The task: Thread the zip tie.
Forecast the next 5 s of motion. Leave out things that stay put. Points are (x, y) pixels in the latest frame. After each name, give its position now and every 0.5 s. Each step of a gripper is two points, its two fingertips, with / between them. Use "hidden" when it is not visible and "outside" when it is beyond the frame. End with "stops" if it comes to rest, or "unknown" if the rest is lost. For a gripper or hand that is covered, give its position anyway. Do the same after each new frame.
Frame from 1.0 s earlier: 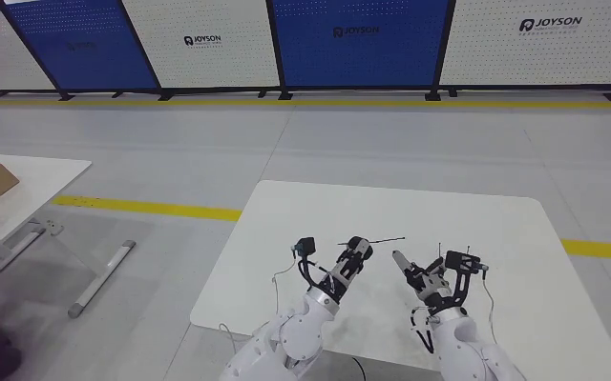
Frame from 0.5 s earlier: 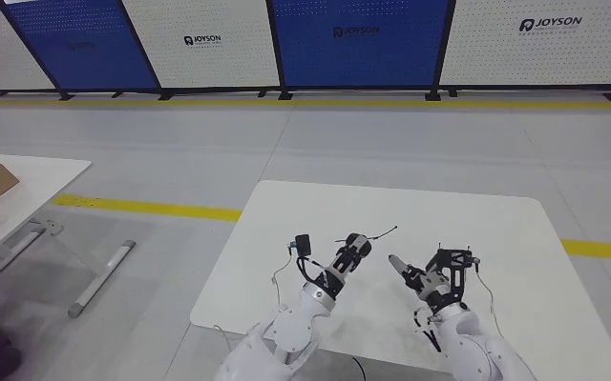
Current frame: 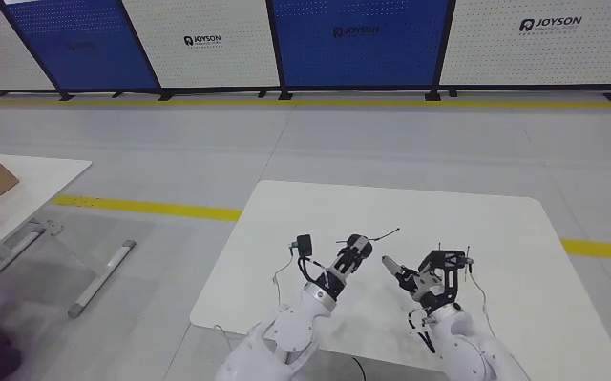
black zip tie: (368, 239) (374, 244) (377, 248) (379, 250) (382, 251) (384, 253) (382, 253) (381, 252) (374, 252) (369, 249) (358, 244)
robot's left gripper: (366, 235)/(366, 235) (371, 240)/(371, 240) (375, 243)/(375, 243) (377, 248)/(378, 247) (381, 250)/(381, 250) (381, 250)/(381, 250) (382, 252)/(382, 251) (381, 249)/(381, 249) (379, 246)/(379, 246) (374, 244)/(374, 244) (357, 236)/(357, 236)
robot's right gripper: (382, 258)/(424, 258) (383, 252)/(407, 252) (381, 255)/(399, 253) (381, 256)/(397, 253) (383, 255)/(393, 253) (380, 256)/(391, 254) (385, 256)/(386, 256) (383, 259)/(384, 259) (383, 262)/(384, 262) (385, 264)/(385, 264) (411, 249)/(436, 253)

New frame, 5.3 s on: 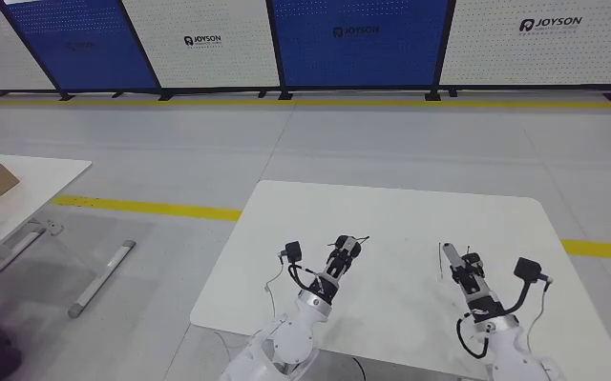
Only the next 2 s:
black zip tie: (350, 241) (336, 237) (321, 232) stops
robot's left gripper: (353, 235)/(353, 235) (349, 235)/(349, 235) (323, 226)/(323, 226) stops
robot's right gripper: (445, 246)/(462, 256) (444, 245)/(462, 255) (538, 232)/(524, 257) stops

